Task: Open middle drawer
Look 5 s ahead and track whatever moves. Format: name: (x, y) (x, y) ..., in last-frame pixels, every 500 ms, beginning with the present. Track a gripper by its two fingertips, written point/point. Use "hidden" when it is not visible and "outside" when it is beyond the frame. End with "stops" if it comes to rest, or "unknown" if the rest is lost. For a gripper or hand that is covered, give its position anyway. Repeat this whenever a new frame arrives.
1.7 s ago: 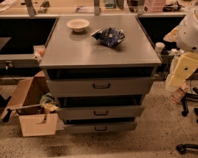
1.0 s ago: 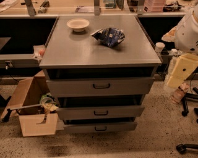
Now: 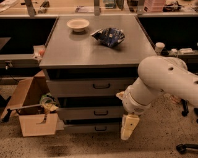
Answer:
gray drawer with black handle: (101, 109) (101, 109) (101, 109) (101, 109) (101, 109) (101, 109) (101, 109) (101, 109) (101, 109) (101, 110) (101, 113)
robot gripper: (116, 95)/(124, 139) (117, 102)/(126, 142) (118, 108)/(128, 145) (117, 107)/(127, 141) (117, 106)/(127, 136) (117, 105)/(126, 133) (119, 104)/(127, 131) (120, 102)/(127, 129) (121, 103)/(125, 125) (121, 106)/(123, 123) (122, 112)/(124, 124)

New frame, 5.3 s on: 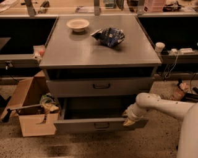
gray drawer with black handle: (101, 115) (101, 115) (101, 115) (101, 115) (101, 115) (101, 116) (101, 117) (101, 120) (102, 122) stops
robot gripper: (122, 115)/(124, 125) (122, 115)/(124, 125) (121, 113)/(125, 128) (121, 110)/(127, 134) (121, 112)/(128, 139) (121, 115)/(128, 141) (121, 120)/(125, 137) (122, 125)/(124, 134) (122, 128)/(124, 138) stops

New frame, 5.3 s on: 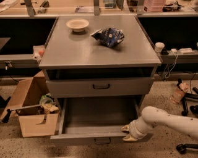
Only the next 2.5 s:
robot gripper: (122, 129)/(123, 139) (122, 130)/(123, 140) (122, 131)/(123, 141) (121, 130)/(125, 144) (120, 126)/(128, 152) (120, 123)/(131, 157)

